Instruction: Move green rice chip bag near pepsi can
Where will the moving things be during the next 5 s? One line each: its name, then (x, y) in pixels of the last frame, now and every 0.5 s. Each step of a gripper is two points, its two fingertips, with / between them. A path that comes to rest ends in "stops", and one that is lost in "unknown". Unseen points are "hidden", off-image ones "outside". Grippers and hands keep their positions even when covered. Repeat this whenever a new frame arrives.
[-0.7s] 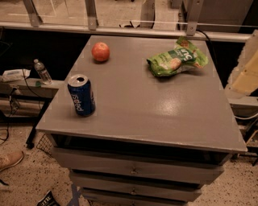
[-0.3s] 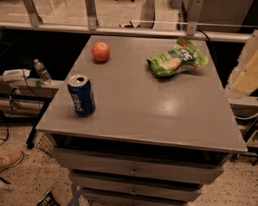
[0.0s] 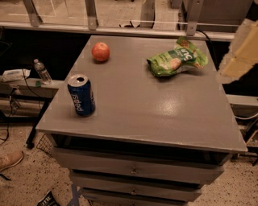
green rice chip bag: (178, 60) (178, 60) (178, 60) (178, 60) (178, 60) (178, 60) (178, 60) (176, 61) (170, 60) (160, 59) (145, 62)
robot gripper: (223, 81)/(223, 66) (193, 68)/(194, 49) (183, 70)/(182, 41) (183, 79)/(178, 36) (182, 87)/(177, 43) (180, 86)/(177, 45) (177, 81)/(177, 50) (174, 74)/(174, 57) (169, 68)/(169, 57) (160, 65)/(161, 54) (148, 66)/(147, 55)

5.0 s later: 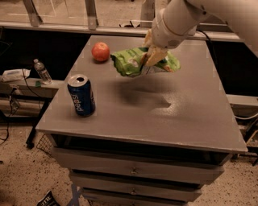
green rice chip bag: (145, 62) (143, 67) (140, 73) (136, 79) (129, 83) (125, 85) (124, 84) stops
robot gripper: (148, 66)/(147, 55) (145, 72)/(143, 60) (141, 77)/(140, 64) (137, 82)/(135, 69) (131, 87)/(128, 73) (126, 89)/(123, 75) (125, 88)/(122, 74) (125, 89)/(120, 71) (131, 95)/(115, 61) (140, 99)/(115, 51) (152, 93)/(128, 41)

